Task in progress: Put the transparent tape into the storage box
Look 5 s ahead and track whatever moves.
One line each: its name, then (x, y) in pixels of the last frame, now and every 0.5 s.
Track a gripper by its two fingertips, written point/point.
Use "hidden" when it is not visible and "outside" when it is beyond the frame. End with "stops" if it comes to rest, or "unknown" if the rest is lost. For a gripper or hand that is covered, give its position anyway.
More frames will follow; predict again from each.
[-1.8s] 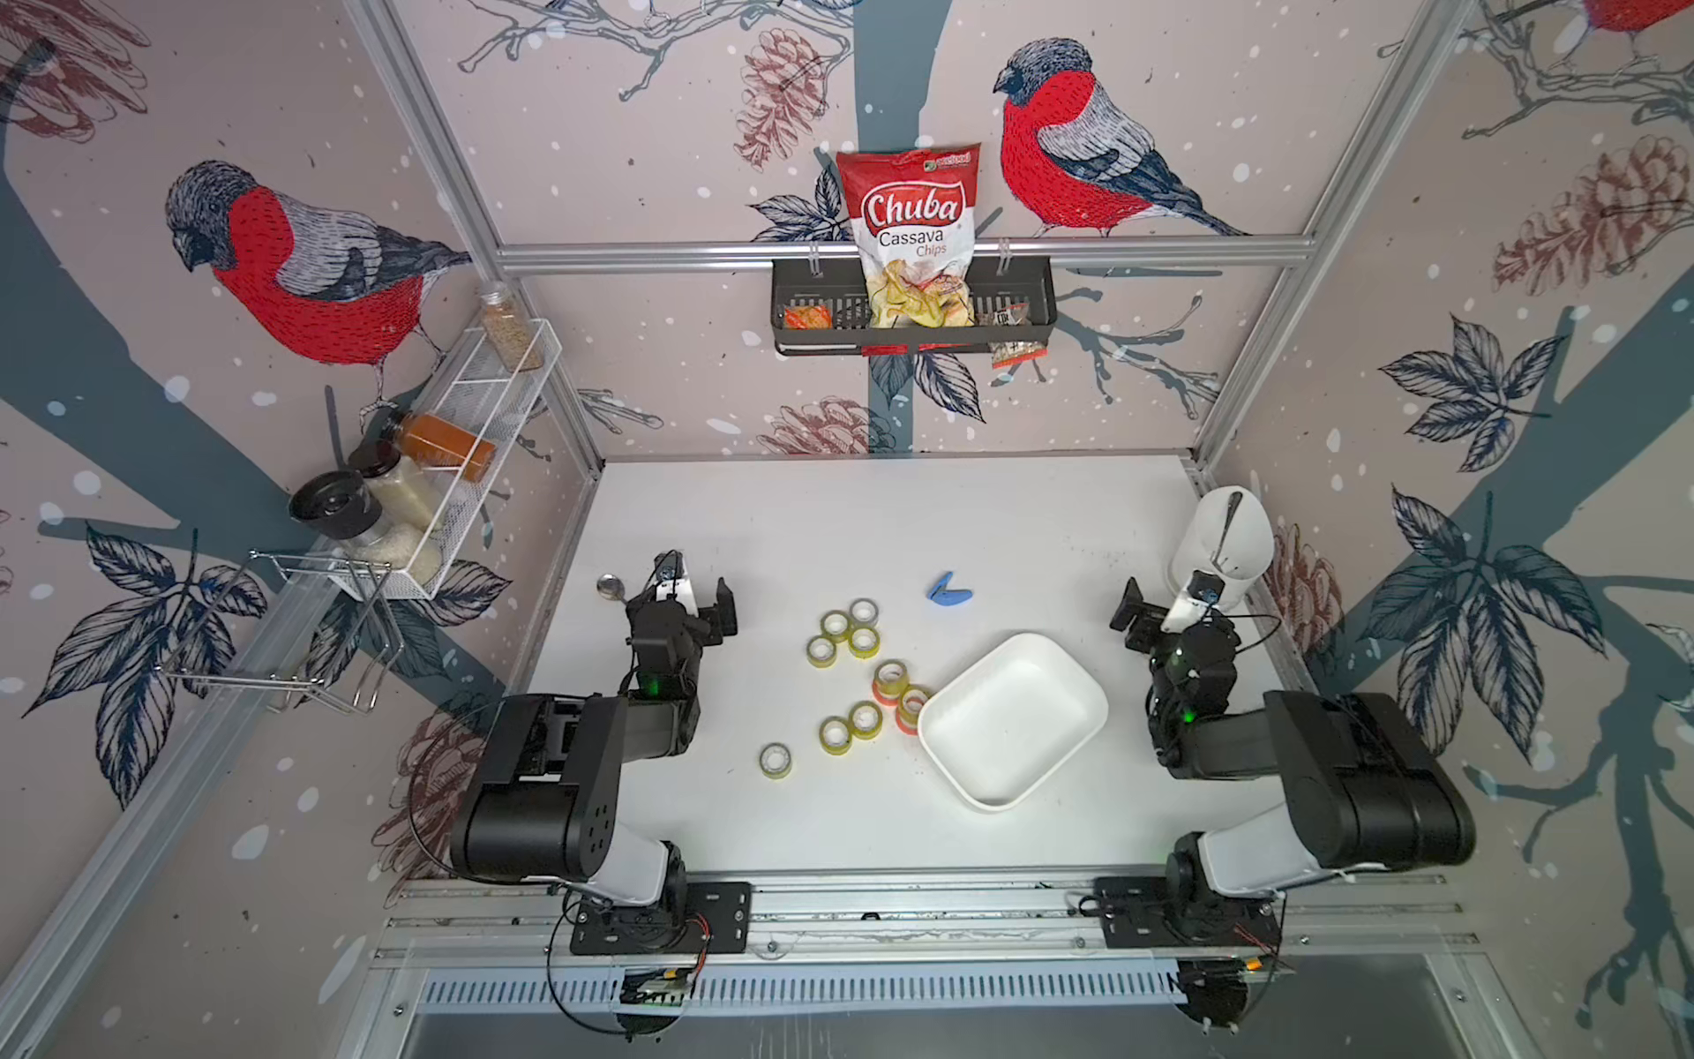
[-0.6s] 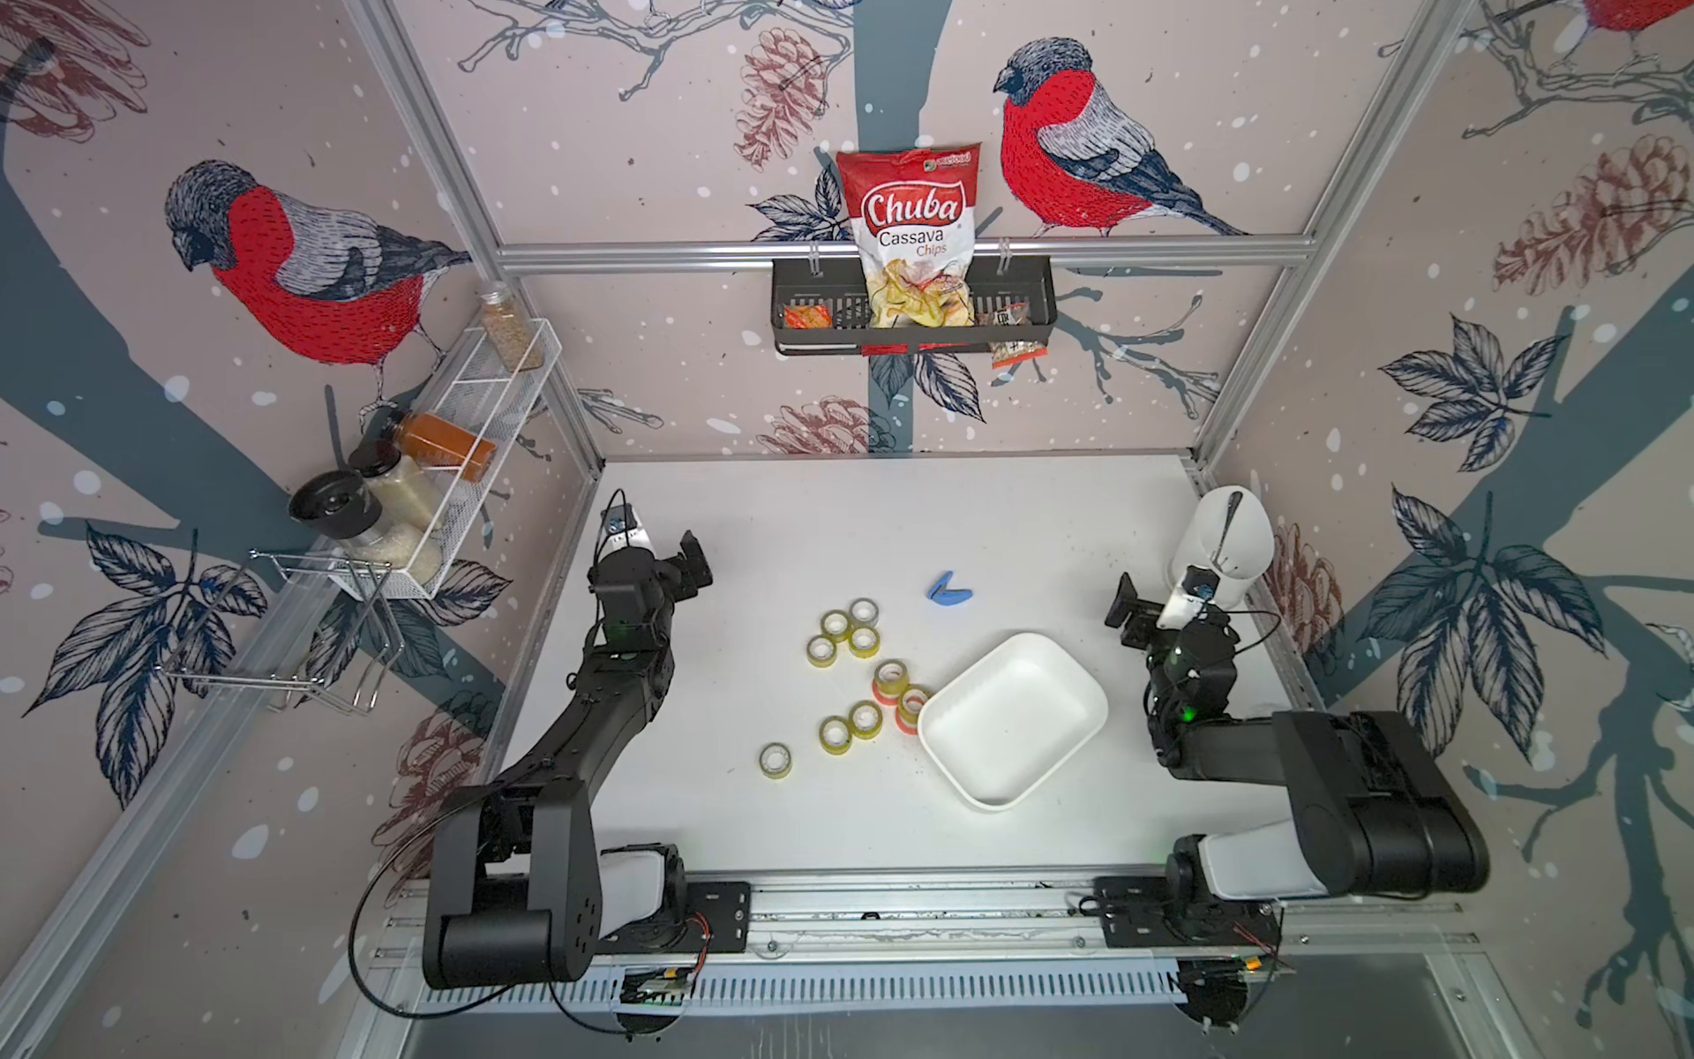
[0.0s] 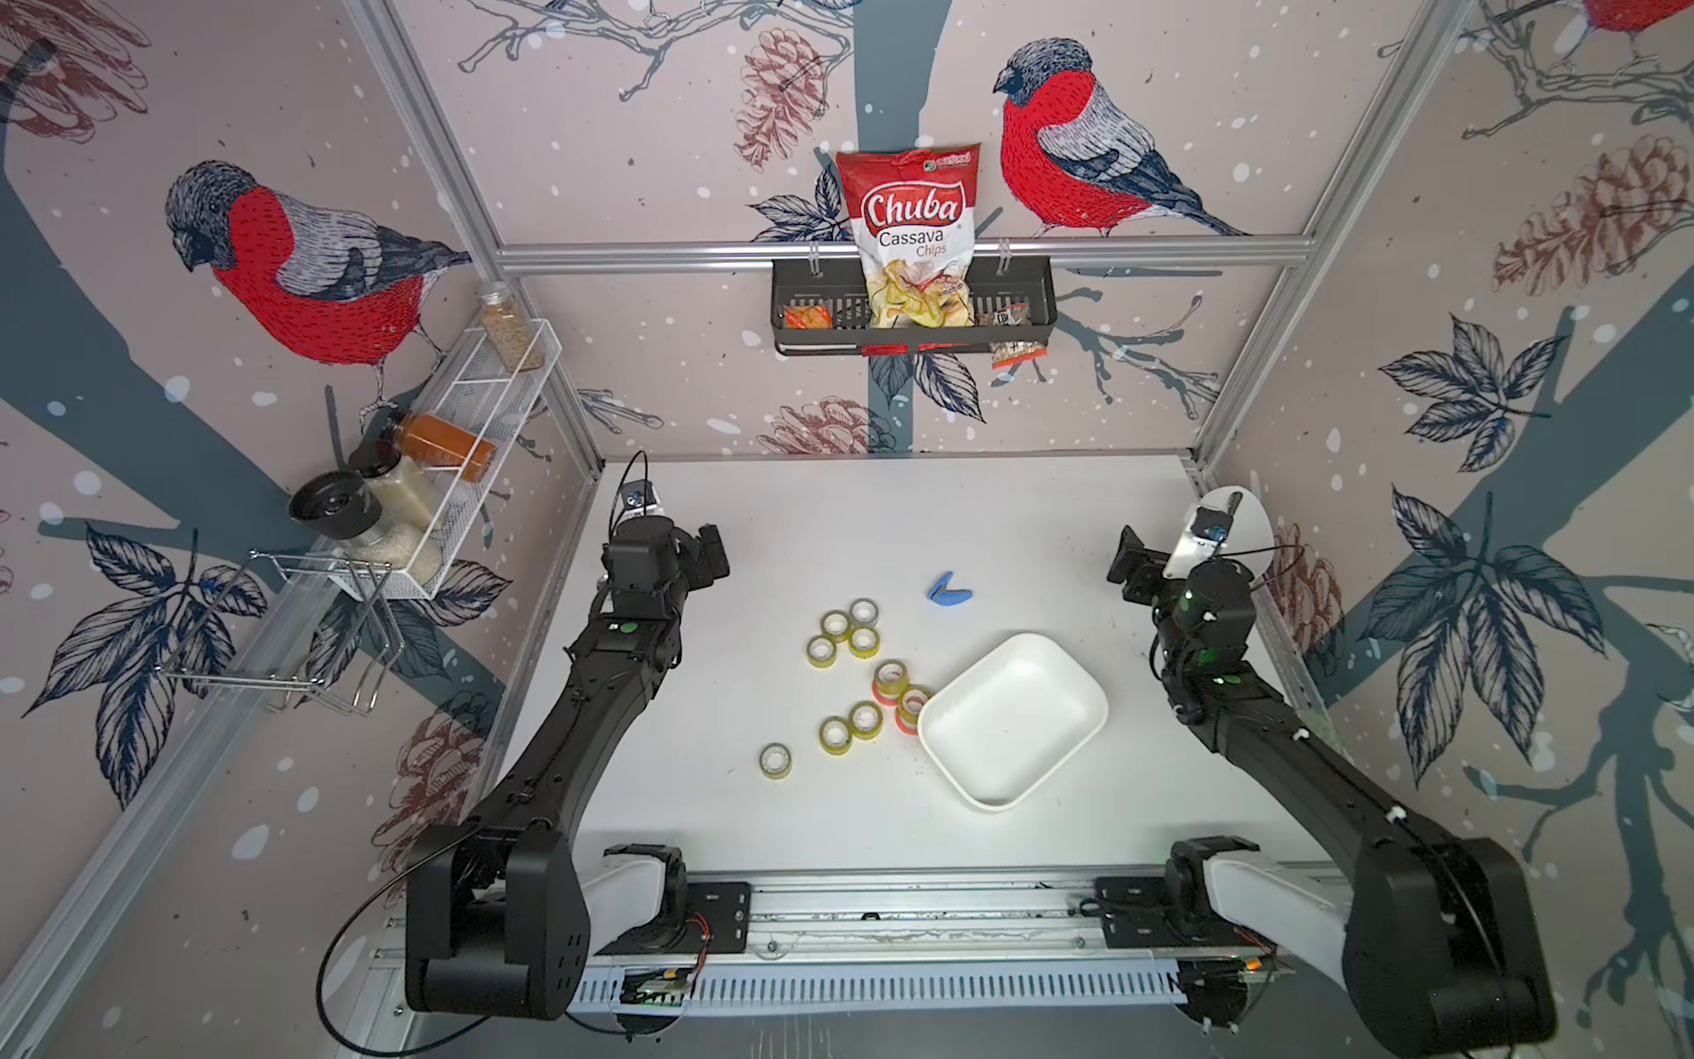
robot's left gripper: (641, 545)/(706, 529) (699, 577)/(759, 567) (720, 660)/(765, 644) (735, 729)/(773, 714) (746, 758)/(785, 745) (753, 769)/(793, 757) (759, 771)/(797, 760) (760, 772)/(794, 763) (765, 760)/(795, 753) (818, 713)/(848, 710) (908, 663)/(940, 665)
robot's right gripper: (1126, 530)/(1191, 544) (1092, 528)/(1154, 538) (1045, 574)/(1097, 577) (1037, 599)/(1085, 600) stops

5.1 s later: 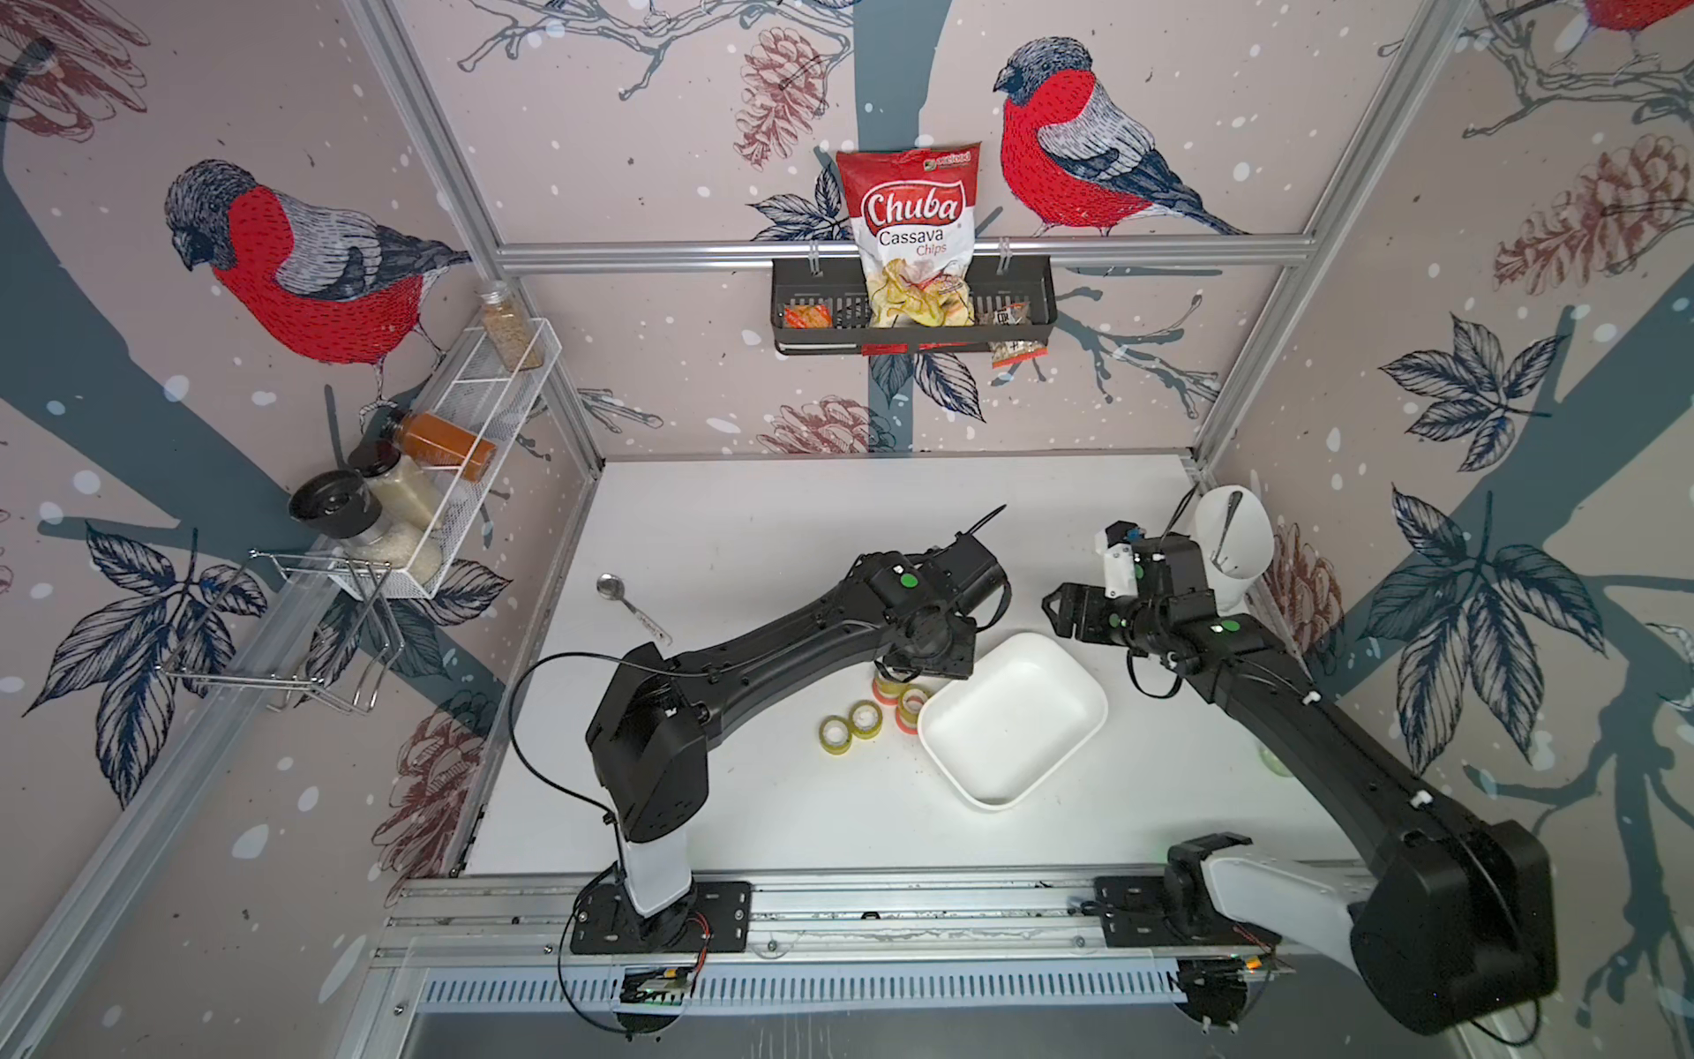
white storage box: (1011, 720) (1011, 720) (1011, 720) (1011, 720) (1009, 718) (1008, 717) (1008, 717) (1010, 715) (1007, 705) (992, 676) (1001, 650)
transparent tape roll: hidden hidden hidden hidden hidden (1027, 675) (1027, 675) (1026, 674) (1025, 669) (1027, 658) (1043, 641)
transparent tape roll: (913, 704) (913, 704) (913, 704) (913, 704) (913, 704) (913, 704) (913, 704) (913, 704) (907, 700) (884, 685) (881, 683)
red tape roll: (913, 715) (913, 715) (913, 715) (913, 715) (913, 715) (913, 715) (913, 715) (913, 715) (908, 710) (887, 693) (884, 691)
robot's left gripper: (927, 660)/(958, 663) (981, 659)/(1012, 664) (1005, 670)/(1034, 676) (1013, 676)/(1039, 681) (1015, 678)/(1043, 684) (1022, 659)/(1058, 667) (1011, 626)/(1051, 634) (915, 641)/(950, 649) (890, 631)/(923, 639) (883, 624)/(917, 631) (873, 615)/(907, 621)
robot's right gripper: (1045, 604)/(1094, 610) (1064, 600)/(1112, 613) (1074, 600)/(1122, 618) (1076, 600)/(1124, 618) (1077, 600)/(1124, 618) (1077, 600)/(1125, 618) (1067, 626)/(1109, 638) (1060, 653)/(1090, 659) (1055, 654)/(1074, 656) (1053, 657)/(1064, 659) (1072, 640)/(1076, 640)

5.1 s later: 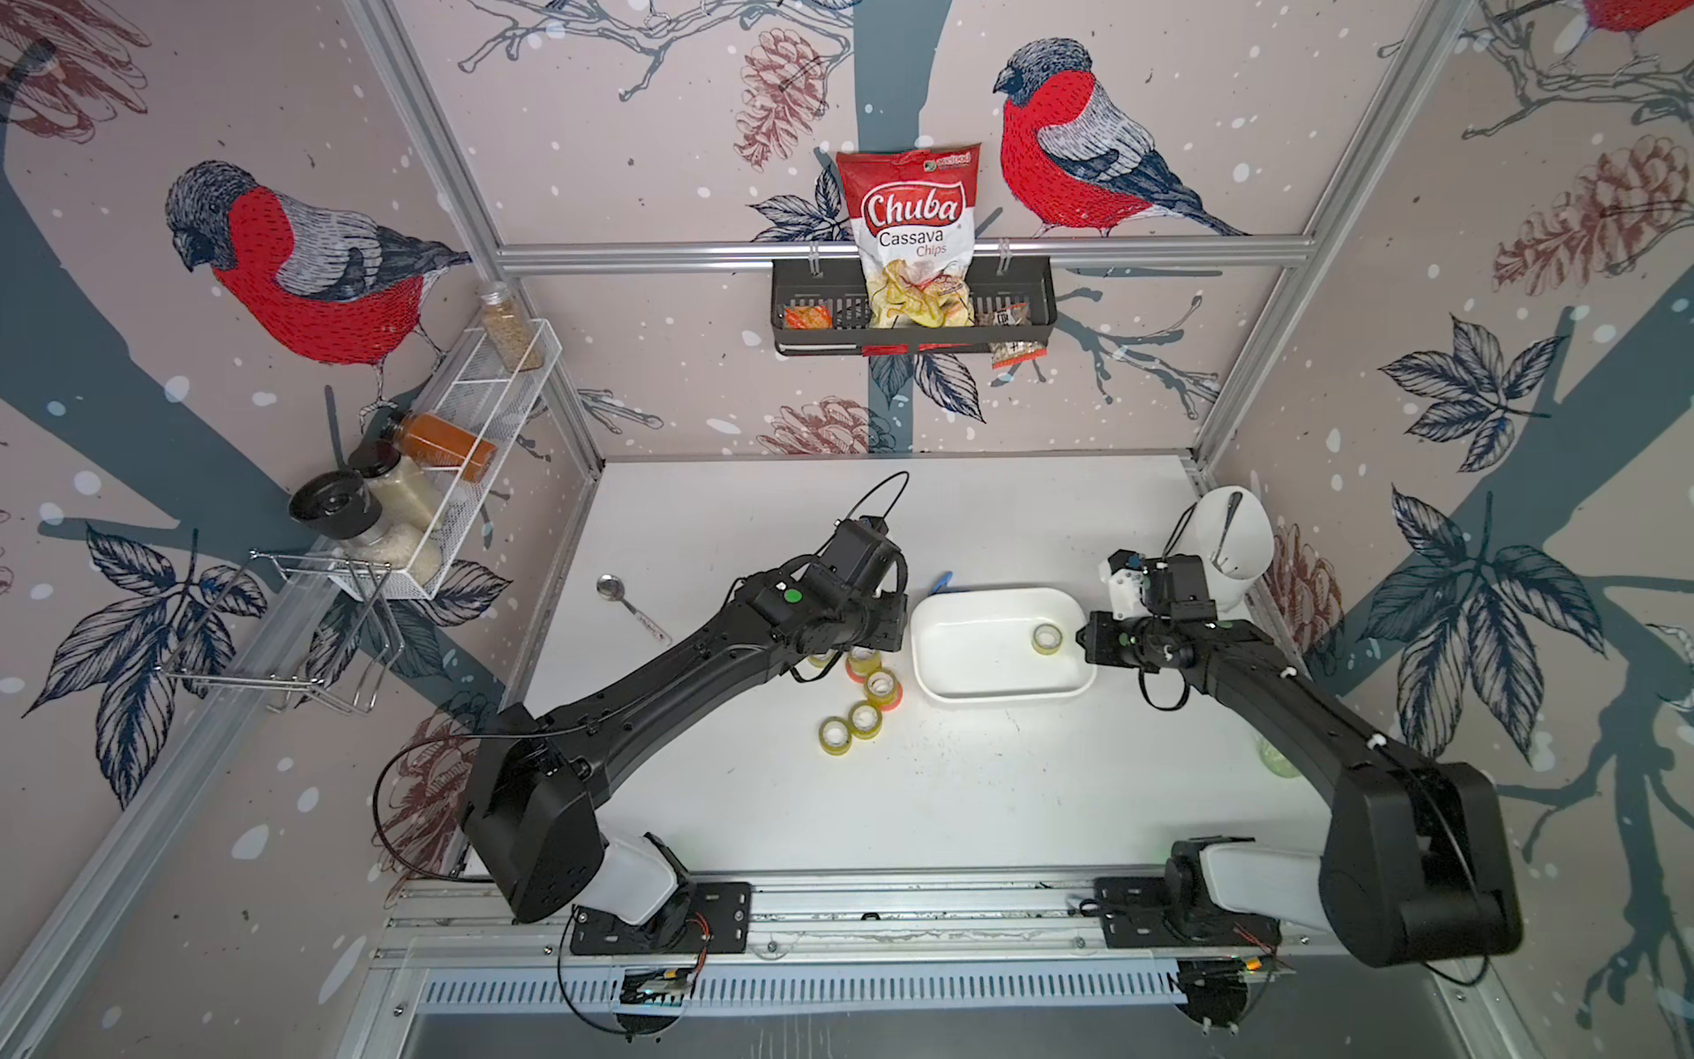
robot's left gripper: (870, 613)/(904, 619) (859, 614)/(894, 618) (839, 632)/(880, 637) (838, 658)/(875, 665) (844, 653)/(879, 656) (837, 659)/(869, 657) (833, 655)/(864, 651) (838, 658)/(859, 656) (841, 655)/(852, 655) (844, 624)/(855, 623) (898, 604)/(910, 604)
robot's right gripper: (1078, 638)/(1083, 638) (1087, 645)/(1092, 646) (1080, 625)/(1112, 631) (1036, 611)/(1075, 613) (1026, 619)/(1064, 619) (1027, 621)/(1062, 622) (1029, 621)/(1063, 623) (1030, 621)/(1062, 624) (1034, 620)/(1066, 623) (1041, 615)/(1072, 620) (1050, 608)/(1080, 614)

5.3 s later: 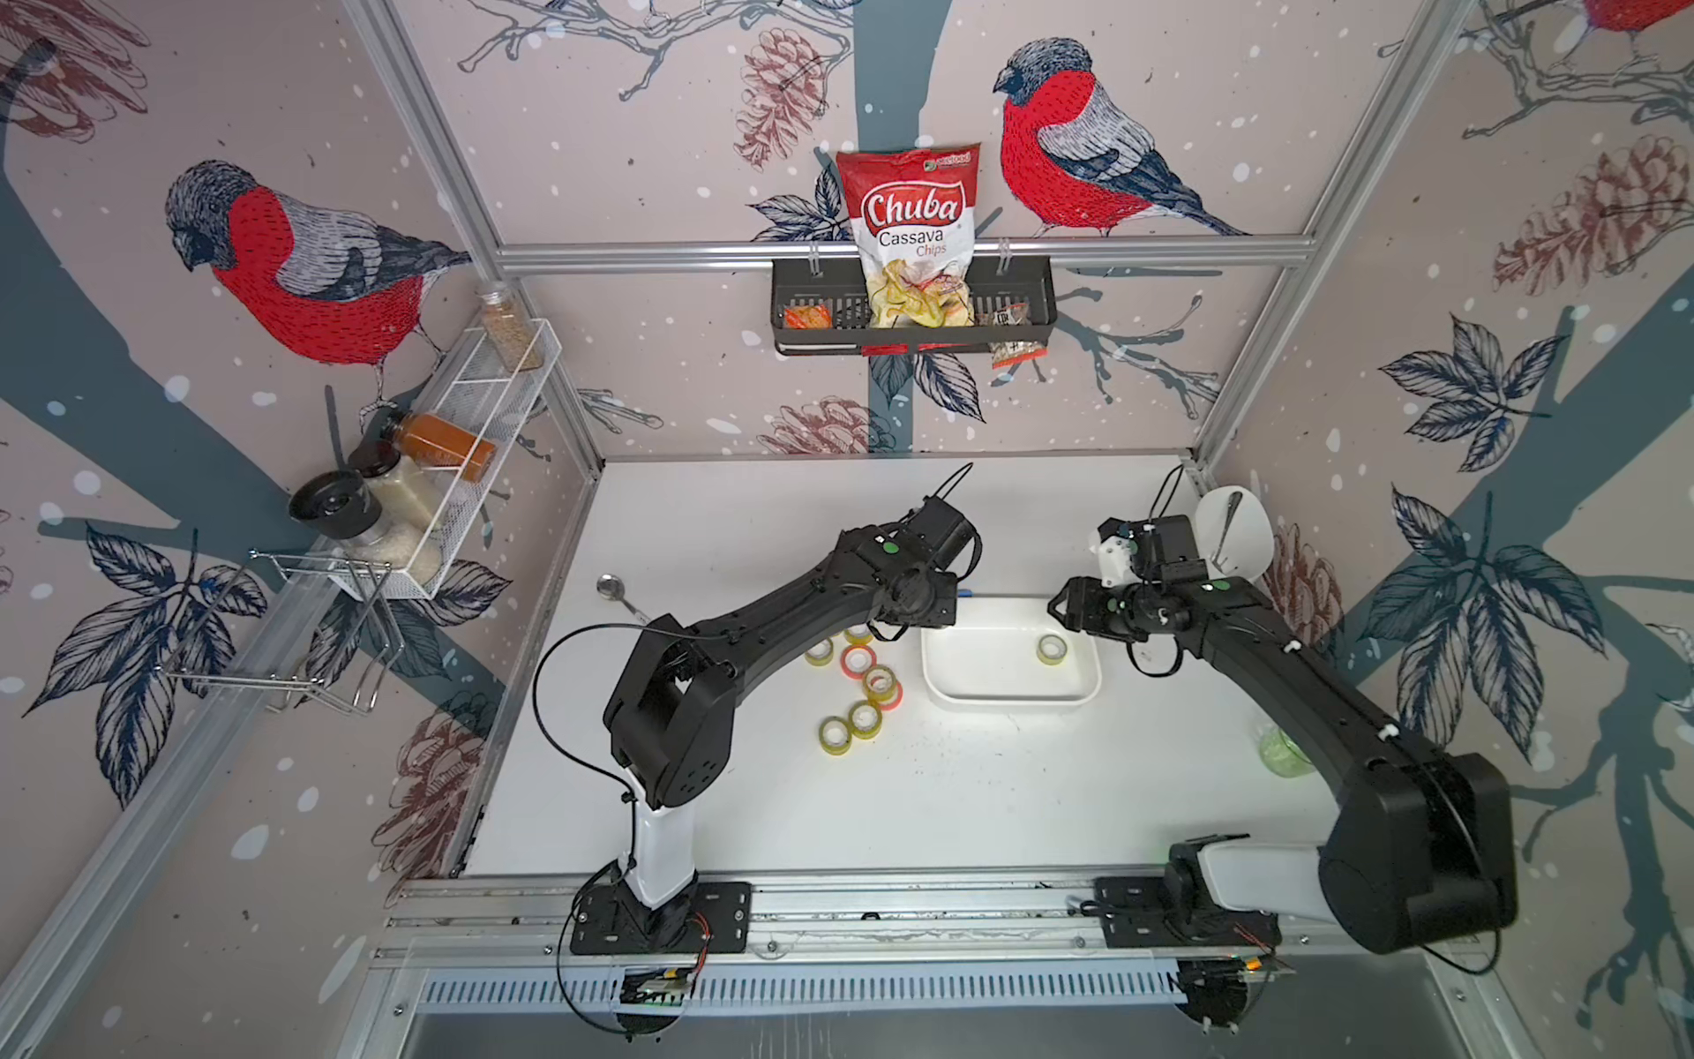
robot's left gripper: (923, 609)/(935, 610) (949, 619)/(961, 620) (949, 632)/(960, 634) (949, 635)/(960, 636) (945, 635)/(959, 637) (947, 614)/(969, 616) (906, 612)/(939, 613) (812, 633)/(840, 628) (787, 658)/(814, 652) (794, 657)/(818, 651) (800, 654)/(809, 652)
robot's right gripper: (1050, 608)/(1080, 615) (1054, 608)/(1084, 615) (1057, 605)/(1088, 613) (1057, 607)/(1087, 615) (1057, 609)/(1087, 618) (1053, 610)/(1084, 618) (1037, 610)/(1070, 615) (1028, 613)/(1060, 617) (1017, 613)/(1049, 617) stops

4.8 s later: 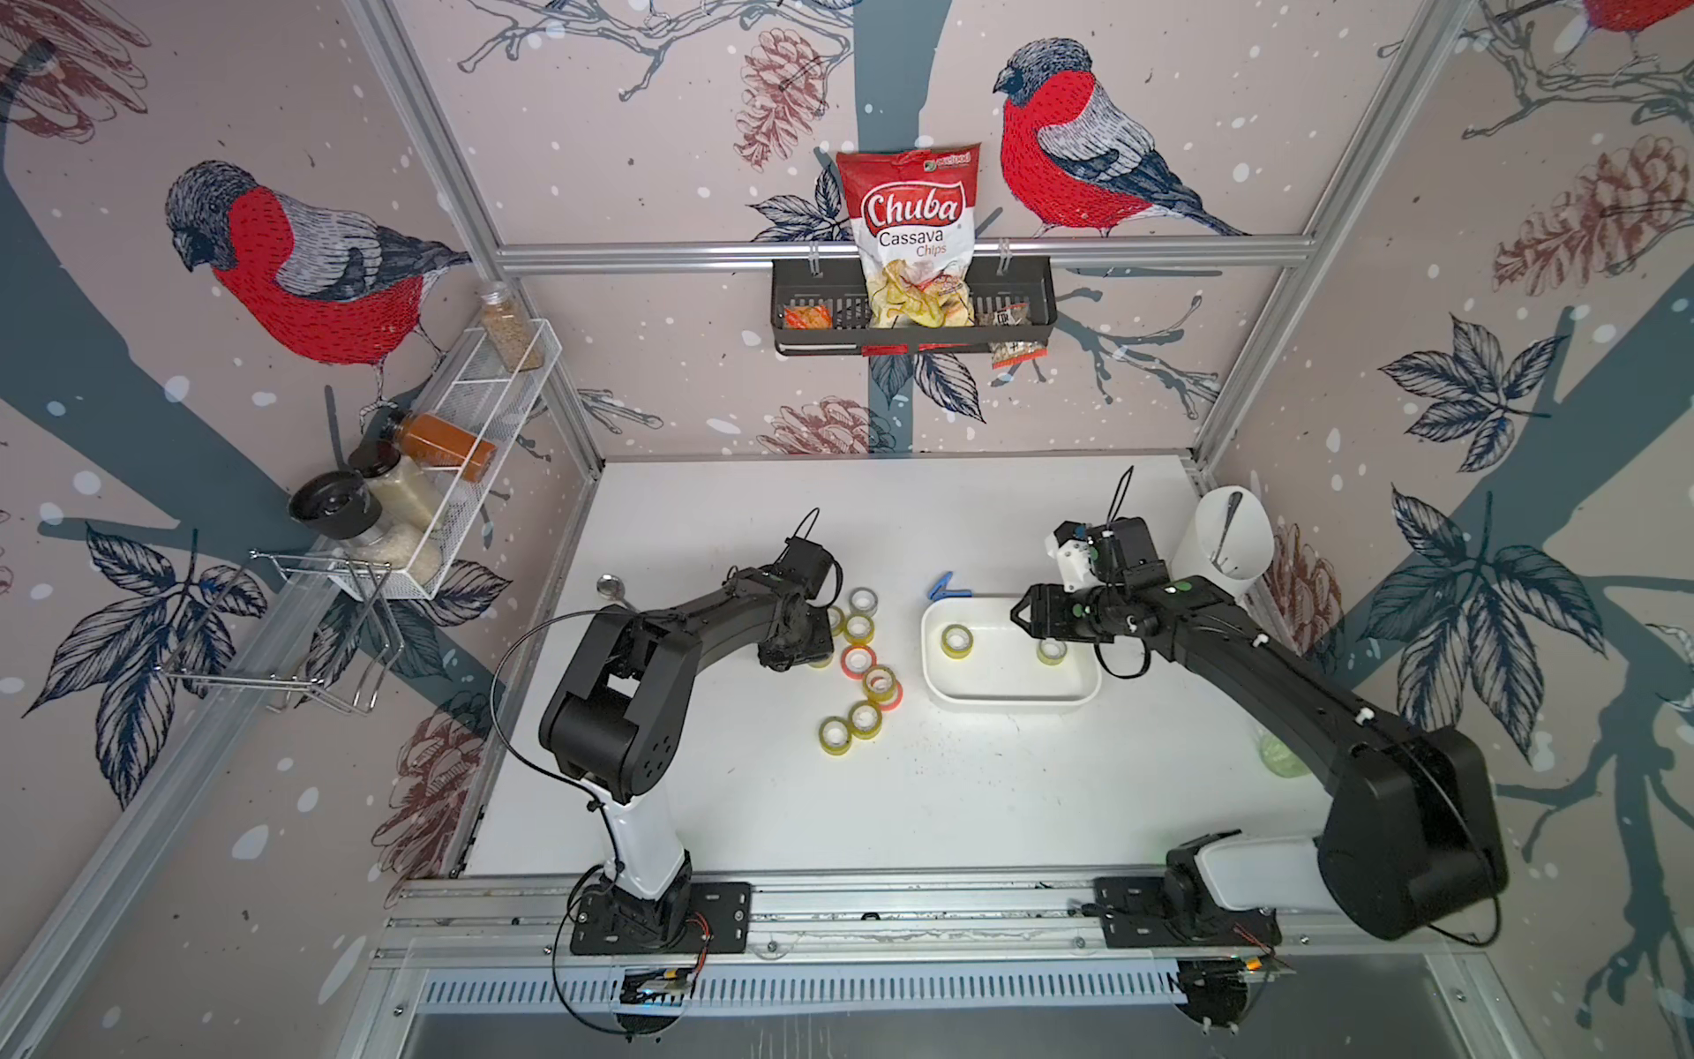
transparent tape roll: (821, 649) (817, 645) hidden hidden hidden hidden (989, 629) (992, 635) stops
robot's left gripper: (797, 656)/(817, 652) (798, 651)/(806, 650) (810, 627)/(818, 625) (858, 596)/(867, 595) (927, 594)/(936, 595) (968, 612)/(977, 613) (979, 630)/(987, 631) (983, 634)/(991, 635) (980, 633)/(989, 634) (973, 635)/(985, 637) (976, 618)/(996, 621)
robot's right gripper: (1012, 616)/(1044, 618) (1012, 616)/(1044, 619) (1017, 613)/(1049, 617) (1031, 604)/(1062, 610) (1048, 603)/(1079, 611) (1058, 606)/(1089, 616) stops

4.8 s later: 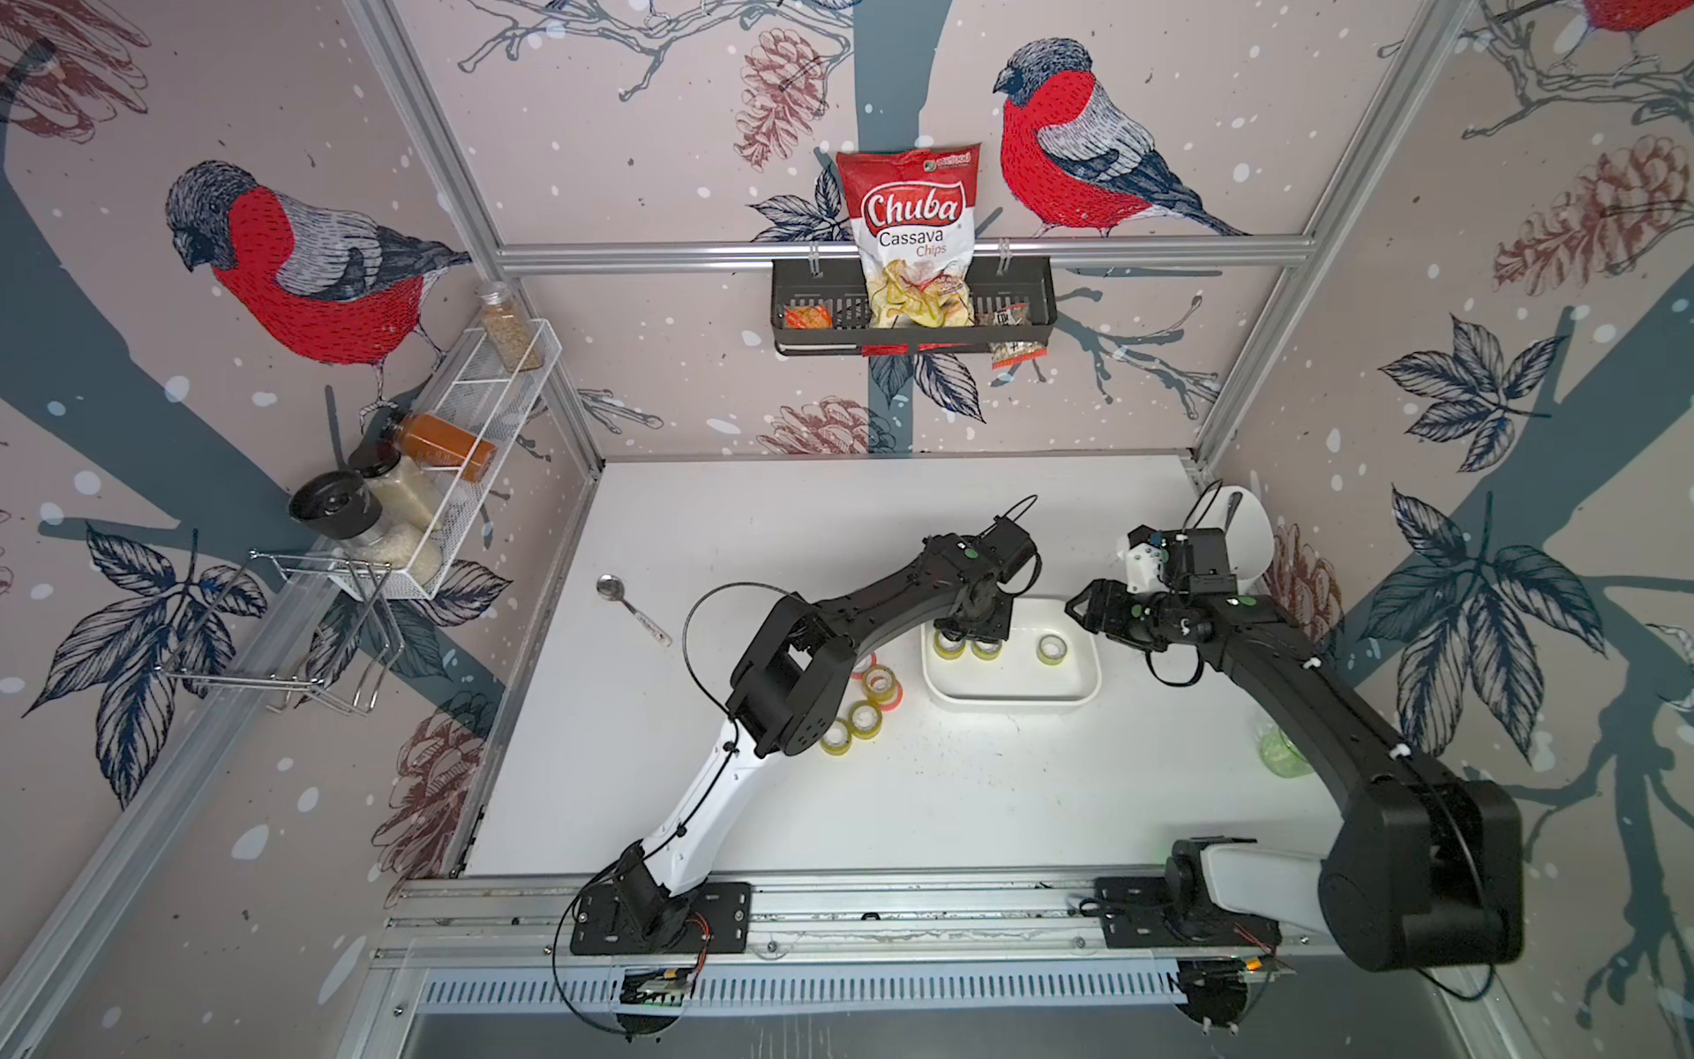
robot's left gripper: (972, 629)/(990, 632) (966, 612)/(989, 616) (875, 640)/(899, 640) (805, 655)/(835, 651) (784, 668)/(813, 661) (777, 670)/(805, 663) (774, 667)/(802, 660) (776, 667)/(804, 660) (798, 653)/(825, 647) (873, 640)/(897, 638) (915, 624)/(937, 624)
robot's right gripper: (1068, 608)/(1098, 620) (1033, 598)/(1069, 602) (976, 610)/(1014, 603) (900, 669)/(934, 647) (863, 685)/(899, 661) (853, 680)/(887, 660) (855, 687)/(889, 668) (857, 685)/(884, 671) (881, 624)/(909, 617) (968, 625)/(996, 624) (1016, 629)/(1045, 632)

